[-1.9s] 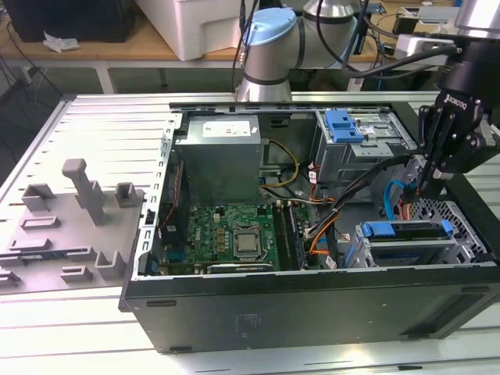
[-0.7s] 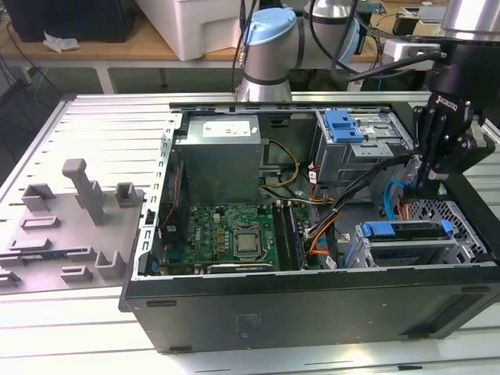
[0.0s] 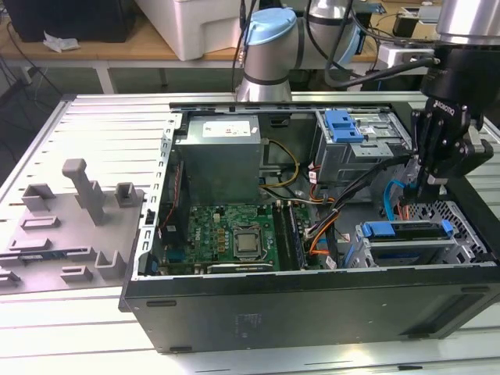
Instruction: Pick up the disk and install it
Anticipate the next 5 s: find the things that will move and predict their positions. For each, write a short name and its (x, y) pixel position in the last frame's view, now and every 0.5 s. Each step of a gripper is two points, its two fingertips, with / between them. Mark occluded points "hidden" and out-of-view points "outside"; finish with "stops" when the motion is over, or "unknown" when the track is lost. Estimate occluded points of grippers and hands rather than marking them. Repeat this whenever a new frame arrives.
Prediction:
black SATA power connector: (413, 198) (414, 199) (414, 201) (416, 202) (417, 204) (419, 206) (419, 207) stops
gripper: (425, 191)/(428, 194) (426, 193)/(428, 197) (426, 194)/(429, 197) (428, 197)/(430, 200) (427, 197)/(430, 200) (428, 199)/(430, 202) (428, 201)/(431, 204) stops

